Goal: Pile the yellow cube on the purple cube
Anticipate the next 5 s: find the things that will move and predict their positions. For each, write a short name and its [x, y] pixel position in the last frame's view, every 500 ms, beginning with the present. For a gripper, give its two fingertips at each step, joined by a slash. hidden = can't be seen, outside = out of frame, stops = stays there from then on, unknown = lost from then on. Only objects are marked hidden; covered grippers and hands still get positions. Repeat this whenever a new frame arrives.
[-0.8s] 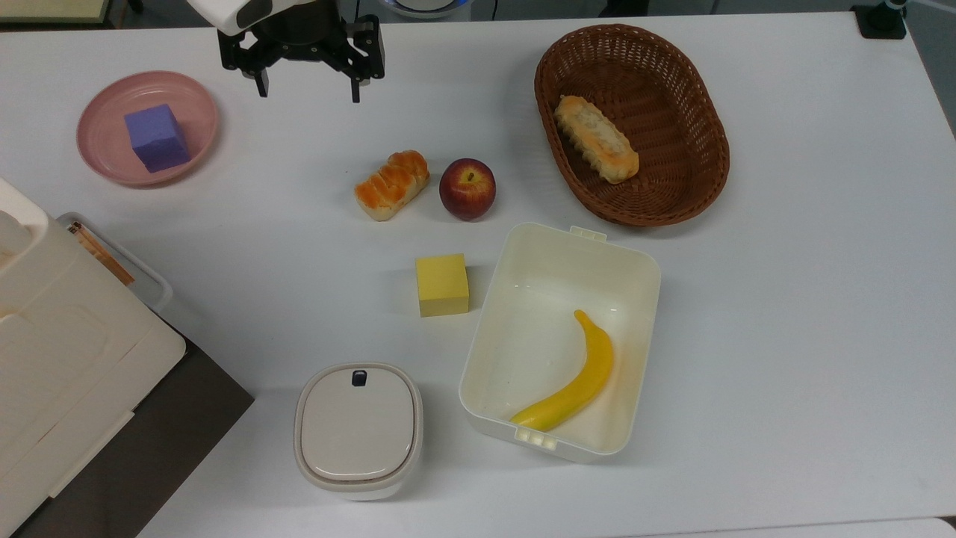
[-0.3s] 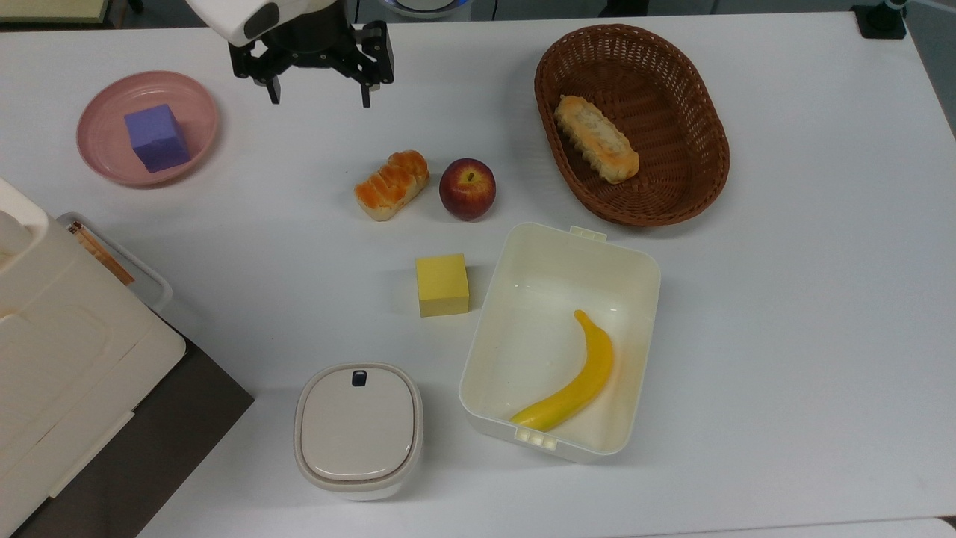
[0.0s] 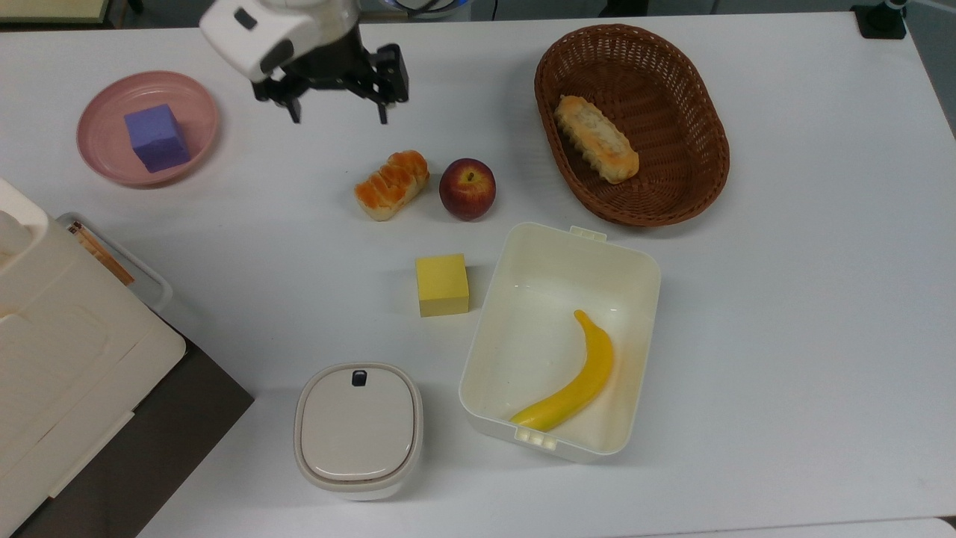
yellow cube: [442, 284] [442, 284] [442, 284] [442, 284] [442, 284] [440, 287] [399, 267] [285, 193] [179, 105] [142, 74] [132, 95]
gripper: [301, 116]/[381, 117] [354, 167]/[428, 163] [384, 241]/[454, 240] [406, 270]/[474, 269] [407, 276]/[473, 274] [414, 279]/[467, 278] [394, 272]/[438, 272] [272, 184]/[322, 191] [148, 86]/[197, 92] [120, 50]/[165, 52] [111, 91]/[153, 95]

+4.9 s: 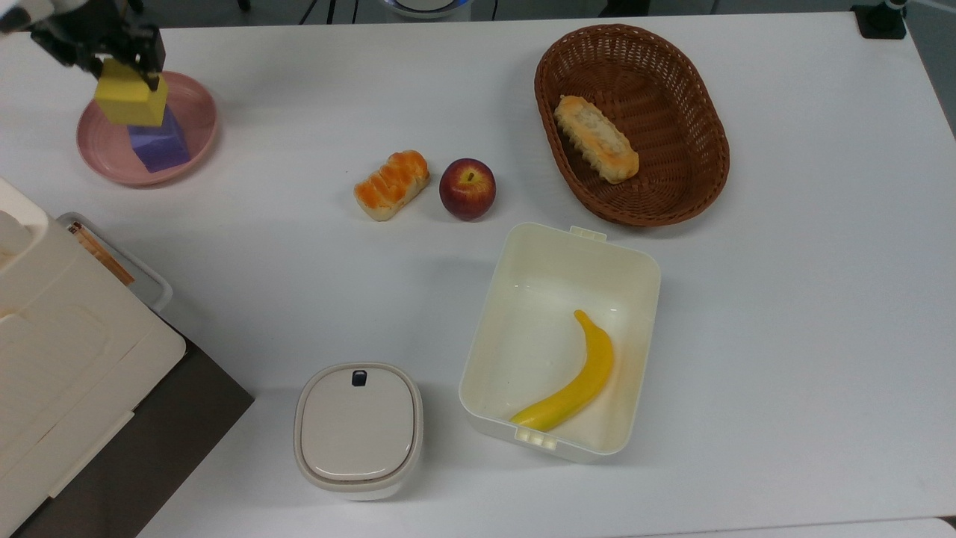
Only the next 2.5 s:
yellow cube: [131, 91] [134, 108] stops
gripper: [111, 84]/[153, 87] [114, 99]/[159, 102] [97, 95]/[165, 99] [121, 91]/[198, 93] [211, 99]/[294, 89] [304, 118]/[385, 105]

